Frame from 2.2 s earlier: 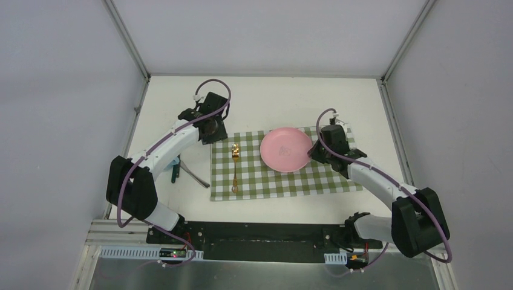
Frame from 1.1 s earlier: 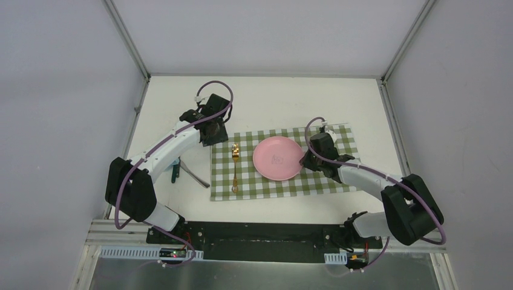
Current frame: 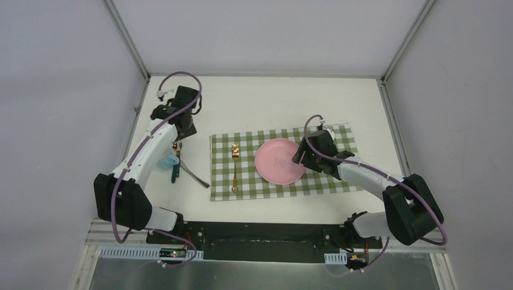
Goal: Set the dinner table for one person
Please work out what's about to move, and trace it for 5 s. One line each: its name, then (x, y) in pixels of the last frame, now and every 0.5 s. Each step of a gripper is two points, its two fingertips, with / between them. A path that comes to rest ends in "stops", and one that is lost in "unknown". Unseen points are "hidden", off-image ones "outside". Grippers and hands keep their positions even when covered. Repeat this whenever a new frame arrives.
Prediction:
light blue mug: (165, 158) (165, 158) (165, 158) (165, 159) (172, 148) (181, 135) (222, 137) (269, 142) (283, 147) (279, 153) (277, 155)
robot's left gripper: (177, 136)/(184, 134) (169, 146)/(175, 144) (160, 149)/(167, 146) (167, 154)/(173, 151) (172, 150)/(172, 150) (180, 130)/(180, 130) (251, 128)/(251, 128) (296, 135)/(296, 135) (295, 145)/(295, 145) (287, 156)/(287, 156) (280, 153)/(294, 157)
robot's right gripper: (293, 159)/(307, 164) (291, 159)/(304, 164) (290, 160)/(303, 165) (290, 160)/(303, 165) (289, 160)/(302, 165) (288, 160)/(301, 164) (295, 143)/(315, 150) (308, 140)/(327, 149) (310, 142)/(329, 151) stops

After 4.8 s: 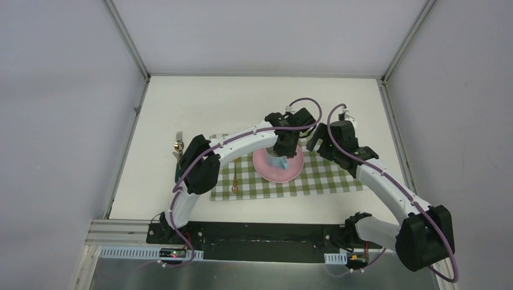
light blue mug: (277, 156) (277, 152) (277, 152) (277, 152) (277, 154) (283, 151) (292, 145) (310, 139) (321, 135) (322, 132) (325, 130)
robot's left gripper: (286, 156)/(288, 156) (280, 139)/(298, 144) (232, 118)/(250, 119) (226, 129)/(243, 130) (228, 128)/(244, 129) (228, 131)/(243, 131) stops
robot's right gripper: (308, 144)/(327, 153) (307, 146)/(326, 155) (291, 139)/(310, 144) (280, 140)/(298, 143) (284, 150)/(290, 151) (281, 148)/(281, 148) (299, 145)/(299, 145) (322, 137)/(322, 137) (329, 136)/(330, 136) (333, 130)/(334, 131) (335, 129)/(336, 129)

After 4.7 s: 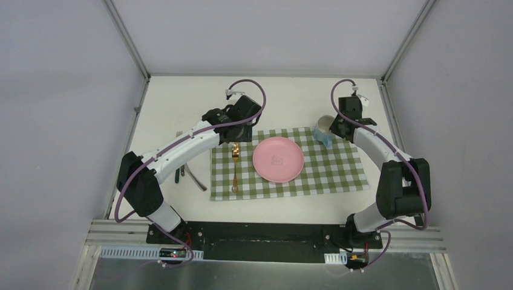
silver fork with dark handle: (181, 154) (181, 154) (181, 154) (181, 154) (181, 154) (181, 154) (181, 154) (180, 153) (179, 152) (182, 144) (213, 147)
robot's left gripper: (227, 135)/(242, 135) (228, 135)/(242, 135) (227, 134)/(241, 135) (190, 138)/(200, 135) (187, 147)/(191, 146) (181, 150)/(184, 148) (179, 155)/(184, 153) (178, 153)/(181, 152) (178, 149)/(178, 149) (179, 143)/(179, 143) (216, 140)/(216, 140)
robot's right gripper: (336, 130)/(336, 130) (330, 126)/(337, 129) (326, 115)/(340, 122) (306, 111)/(323, 115) (290, 136)/(307, 138) (286, 138)/(304, 139) stops

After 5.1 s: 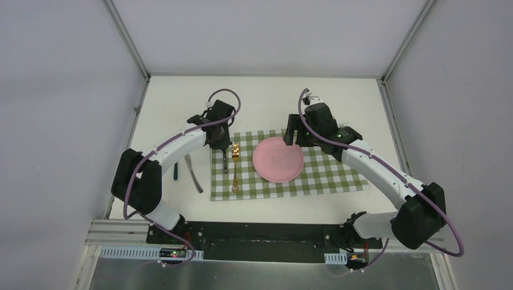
silver fork with dark handle: (224, 149) (226, 162) (225, 166) stops
robot's left gripper: (225, 146)/(225, 146) (228, 158)/(228, 158) (226, 164)/(226, 164) (225, 163)/(228, 163) (220, 159)/(224, 159) (212, 157)/(217, 157) (196, 159)/(202, 158) (193, 167)/(199, 165) (189, 173)/(194, 171) stops

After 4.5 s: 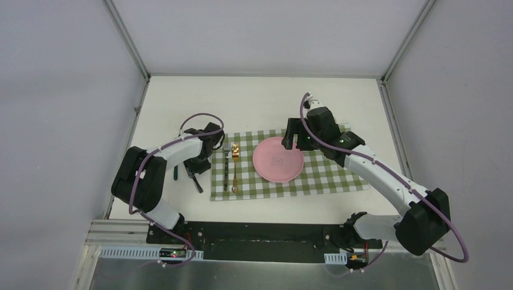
silver table knife: (192, 170) (192, 170) (192, 170) (192, 170) (192, 169) (192, 169) (194, 170) (200, 164) (225, 157) (232, 157) (233, 159)
robot's left gripper: (190, 175)/(195, 172) (191, 173)/(197, 170) (190, 173)/(196, 170) (187, 175)/(192, 172) (190, 173)/(190, 173) (193, 172)/(193, 172) (195, 172)/(195, 172) (199, 164)/(199, 164) (226, 158)/(226, 158) (241, 153)/(241, 153) (220, 154)/(220, 154)
robot's right gripper: (283, 142)/(301, 142) (284, 142)/(302, 142) (284, 143)/(303, 143) (284, 143)/(303, 143) (284, 143)/(303, 143) (284, 143)/(303, 143) (284, 143)/(303, 142) (284, 143)/(302, 142) (285, 143)/(304, 142) (288, 142)/(308, 142) (271, 156)/(288, 155)

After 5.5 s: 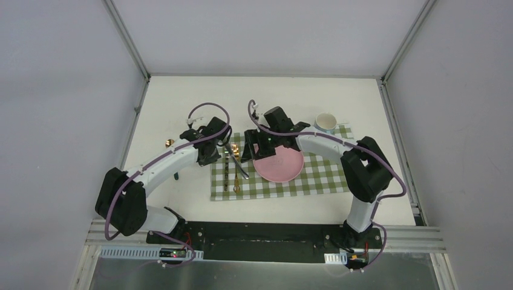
robot's right gripper: (242, 160)/(255, 158) (233, 161)/(243, 159) (228, 155)/(237, 154) (229, 158)/(238, 157) (229, 158)/(237, 157) (227, 157)/(235, 157) (226, 157)/(234, 157) (225, 158)/(233, 157) (226, 159)/(233, 159) (231, 161)/(231, 161) (231, 161)/(231, 161)

